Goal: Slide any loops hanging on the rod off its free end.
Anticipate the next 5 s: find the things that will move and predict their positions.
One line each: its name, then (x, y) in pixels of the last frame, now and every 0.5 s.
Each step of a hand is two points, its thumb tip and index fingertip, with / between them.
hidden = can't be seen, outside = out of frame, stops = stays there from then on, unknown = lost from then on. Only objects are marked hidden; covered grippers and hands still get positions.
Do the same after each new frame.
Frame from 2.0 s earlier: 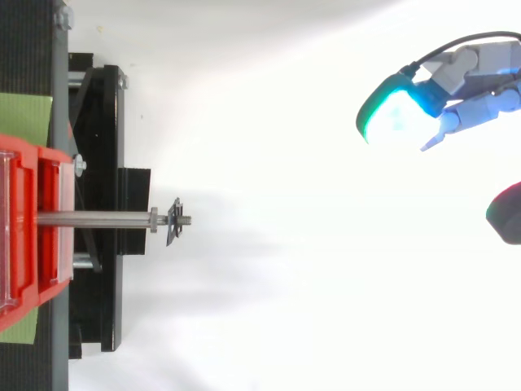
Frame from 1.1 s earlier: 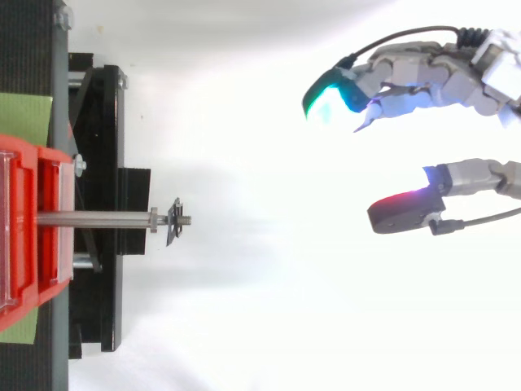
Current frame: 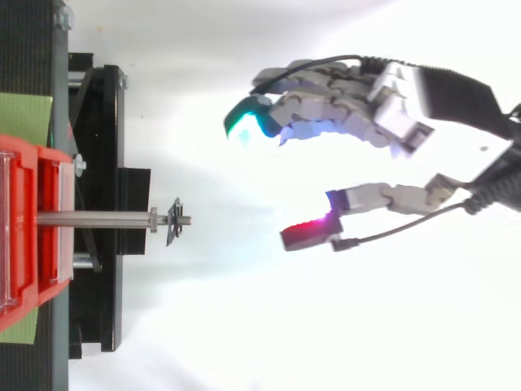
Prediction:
black rectangular loop: (177, 218) (177, 218) (176, 218) (178, 216) (177, 216) (176, 216) (179, 217) (184, 219) (186, 219) (196, 224) (213, 223)
black rectangular loop: (172, 224) (172, 224) (171, 224) (170, 223) (169, 223) (168, 223) (171, 224) (173, 225) (175, 224) (185, 229) (198, 229)
black rectangular loop: (180, 220) (180, 220) (177, 220) (179, 219) (179, 218) (179, 219) (180, 221) (186, 223) (187, 222) (195, 228) (210, 228)
robot hand: (280, 226)/(238, 144) (232, 226)/(195, 152) (181, 231)/(142, 167) (173, 252)/(131, 181) (169, 255)/(129, 184) (171, 246)/(135, 187) (175, 252)/(148, 212) (177, 249)/(164, 220) (178, 246)/(169, 220) (188, 254)/(179, 228) (210, 259)/(198, 232)

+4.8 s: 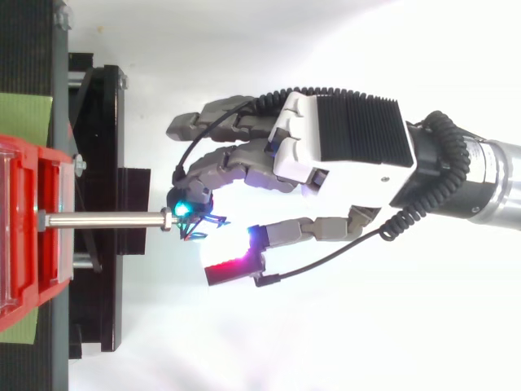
black rectangular loop: (207, 222) (221, 223) (246, 217) (264, 225) (277, 233) (280, 239) (282, 240) (283, 241) (281, 240) (280, 232) (291, 235)
black rectangular loop: (194, 228) (205, 231) (230, 227) (242, 254) (254, 272) (255, 275) (259, 281) (262, 284) (256, 272) (255, 270) (265, 268)
black rectangular loop: (204, 228) (219, 229) (239, 224) (254, 246) (266, 257) (267, 260) (269, 266) (270, 270) (266, 265) (262, 266) (274, 261)
robot hand: (203, 257)/(192, 231) (221, 262)/(206, 234) (243, 260)/(230, 235) (253, 278)/(238, 254) (263, 289)/(250, 267) (265, 293)/(253, 273) (265, 296)/(252, 277) (266, 298)/(252, 280) (265, 295)/(252, 279) (258, 285)/(254, 279) (273, 292)/(263, 280)

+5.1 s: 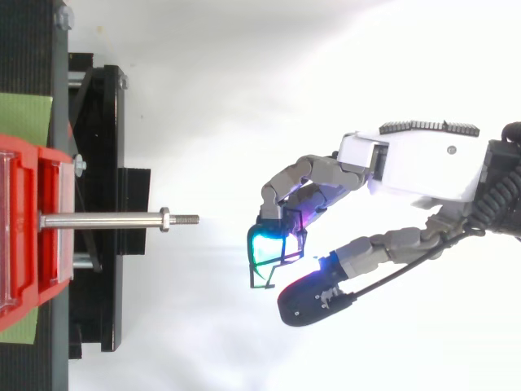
black rectangular loop: (293, 235) (289, 226) (285, 229) (283, 230) (282, 229) (284, 228) (293, 243) (298, 258) (291, 243) (292, 242) (294, 241)
black rectangular loop: (267, 268) (265, 266) (267, 267) (266, 269) (268, 272) (270, 274) (275, 279) (271, 275) (273, 275) (274, 273) (275, 271)
robot hand: (277, 293)/(265, 280) (260, 263)/(261, 275) (263, 279)/(259, 278) (268, 293)/(257, 279) (260, 281)/(257, 279) (255, 276)/(257, 279) (260, 288)/(256, 281) (267, 297)/(256, 281) (262, 288)/(258, 279) (261, 284)/(260, 279) (261, 281)/(261, 279)

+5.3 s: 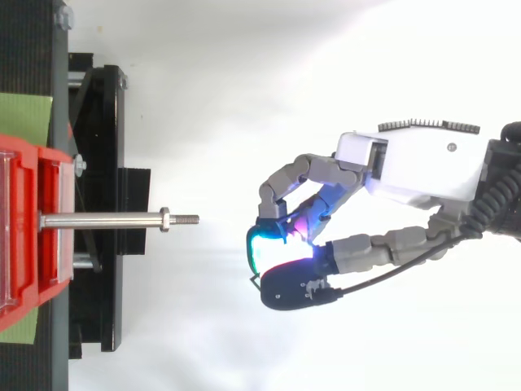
black rectangular loop: (296, 240) (291, 243) (282, 239) (294, 258) (269, 226) (271, 228) (274, 230) (284, 230) (298, 235) (312, 247) (309, 253)
black rectangular loop: (275, 270) (269, 275) (258, 280) (259, 279) (265, 283) (267, 282) (270, 282) (280, 277) (294, 282) (305, 291) (307, 299)
black rectangular loop: (282, 257) (276, 259) (267, 261) (272, 262) (265, 257) (267, 250) (269, 243) stops
robot hand: (260, 279)/(262, 279) (256, 288)/(253, 282) (246, 291)/(242, 284) (254, 305)/(243, 285) (247, 293)/(243, 285) (248, 293)/(243, 286) (249, 293)/(244, 286) (259, 287)/(254, 287) (272, 289)/(268, 295) (282, 298)/(283, 306) (283, 307)/(281, 304)

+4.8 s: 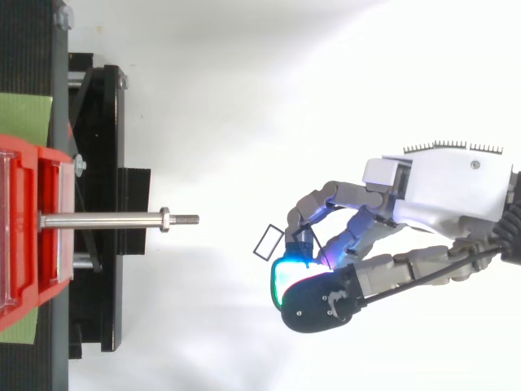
black rectangular loop: (313, 252) (304, 254) (291, 251) (305, 246) (338, 233) (370, 220) (402, 207) (365, 201) (366, 204) (374, 212) (371, 223)
black rectangular loop: (305, 296) (309, 305) (296, 303) (304, 301) (328, 284) (351, 267) (374, 250) (340, 246) (339, 248) (340, 258) (334, 267)
robot hand: (282, 302)/(283, 310) (286, 314)/(278, 296) (272, 314)/(261, 291) (283, 307)/(279, 296) (306, 289)/(307, 279) (329, 271)/(336, 263) (352, 253)/(364, 247) (316, 251)/(328, 242) (315, 253)/(326, 247) (314, 254)/(327, 254) (307, 259)/(322, 264)

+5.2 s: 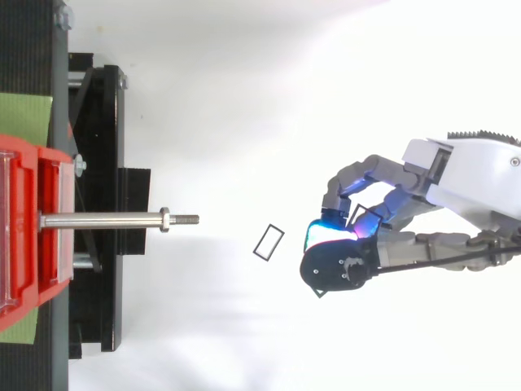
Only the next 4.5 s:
black rectangular loop: (362, 228) (358, 236) (358, 242) (331, 248) (303, 254) (284, 259) (277, 264) (274, 265) (275, 251) (269, 216)
black rectangular loop: (327, 270) (323, 283) (322, 289) (296, 299) (270, 309) (251, 317) (241, 324) (236, 325) (236, 312) (221, 283)
robot hand: (301, 263)/(315, 268) (296, 275)/(309, 279) (294, 283)/(308, 287) (271, 292)/(279, 297) (249, 301)/(249, 307) (231, 312)/(228, 316) (222, 323)/(217, 322) (217, 325)/(212, 323) (218, 307)/(211, 308) (209, 276)/(195, 276)

